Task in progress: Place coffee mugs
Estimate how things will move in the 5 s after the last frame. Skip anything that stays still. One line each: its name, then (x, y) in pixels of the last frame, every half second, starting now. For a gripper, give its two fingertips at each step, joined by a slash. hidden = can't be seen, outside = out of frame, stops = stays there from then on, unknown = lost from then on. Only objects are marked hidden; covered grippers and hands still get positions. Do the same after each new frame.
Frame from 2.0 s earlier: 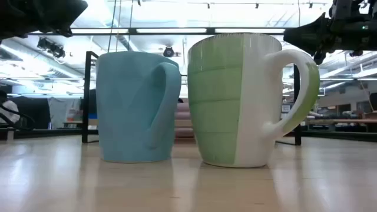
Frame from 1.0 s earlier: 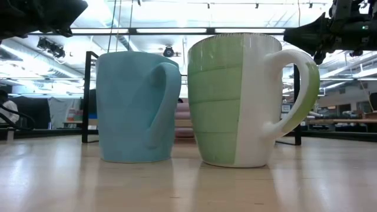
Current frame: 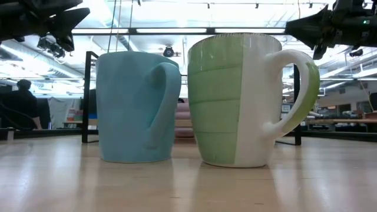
robot's left gripper: (89, 11)/(82, 0) (90, 11)/(82, 0) (90, 13)/(83, 2) (90, 12)/(83, 1) (90, 13)/(83, 1) (91, 17)/(83, 6) (91, 19)/(84, 7) (91, 19)/(84, 7) (92, 20)/(86, 9) (92, 20)/(86, 9) (95, 25)/(90, 14)
robot's right gripper: (285, 25)/(285, 30) (283, 8)/(283, 13) outside/(268, 0) (239, 3)/(241, 6) (215, 22)/(216, 24) (204, 44)/(206, 46) (196, 60)/(198, 61) (204, 73)/(206, 74) (230, 86)/(233, 86) (246, 89)/(248, 90) (246, 88)/(248, 89)

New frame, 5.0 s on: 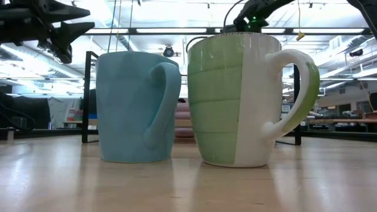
robot's right gripper: (246, 88)/(248, 89) (240, 96)/(242, 96) (241, 96)/(243, 96) (244, 106)/(245, 106) (246, 112)/(247, 112) (245, 113)/(246, 112) (247, 112)/(247, 112) (242, 102)/(242, 102) (238, 79)/(239, 79) (229, 61)/(229, 61) (223, 52)/(223, 53)

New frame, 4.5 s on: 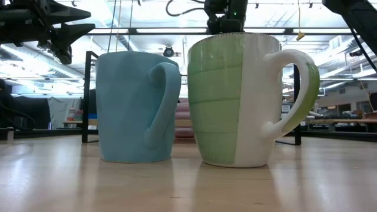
robot's right gripper: (229, 61)/(229, 61) (223, 52)/(223, 53) (228, 58)/(228, 58) (237, 77)/(236, 77) (240, 82)/(240, 83) (248, 89)/(248, 89) (247, 90)/(247, 90) (248, 89)/(247, 90) (249, 89)/(248, 90) (245, 76)/(243, 78) (232, 53)/(232, 57)

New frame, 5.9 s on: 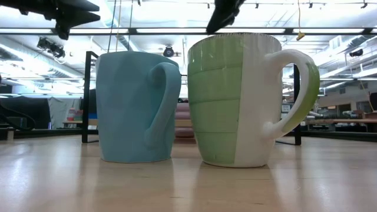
robot's left gripper: (101, 17)/(100, 8) (115, 15)/(115, 7) (116, 18)/(117, 12) (117, 28)/(117, 22) (119, 17)/(118, 11) (142, 32)/(144, 27) (163, 58)/(165, 56) (162, 85)/(164, 84) (155, 99)/(156, 98) (153, 103)/(153, 103) (153, 104)/(152, 104)
robot's right gripper: (208, 30)/(208, 33) (219, 25)/(220, 28) (213, 29)/(214, 32) (210, 36)/(211, 39) (203, 34)/(205, 37) (209, 24)/(211, 27) (219, 14)/(220, 17) (222, 9)/(223, 12) stops

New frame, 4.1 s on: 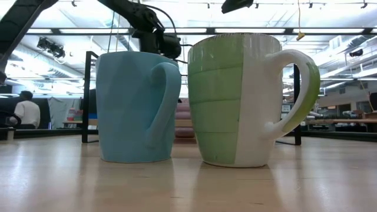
robot's left gripper: (154, 101)/(155, 100) (153, 104)/(152, 103) (152, 104)/(151, 104) (152, 110)/(152, 111) (153, 116)/(153, 116) (151, 116)/(151, 116) (145, 107)/(145, 107) (154, 80)/(154, 80) (162, 69)/(162, 68) (153, 82)/(153, 82) (146, 86)/(146, 85)
robot's right gripper: (222, 9)/(223, 12) (223, 9)/(223, 12) (223, 9)/(223, 13) (223, 9)/(223, 13) (223, 9)/(223, 13) (223, 9)/(223, 13) (223, 9)/(223, 13) (227, 6)/(227, 10) outside outside outside

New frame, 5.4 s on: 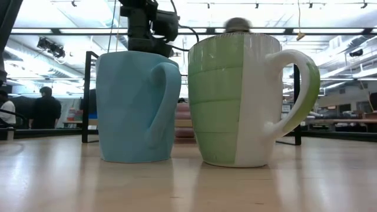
robot's left gripper: (141, 90)/(141, 90) (141, 91)/(141, 91) (139, 94)/(139, 94) (138, 94)/(138, 94) (138, 96)/(138, 96) (138, 98)/(138, 98) (136, 93)/(136, 93) (145, 79)/(146, 78) (172, 70)/(174, 70) (184, 88)/(186, 89) (193, 99)/(196, 99)

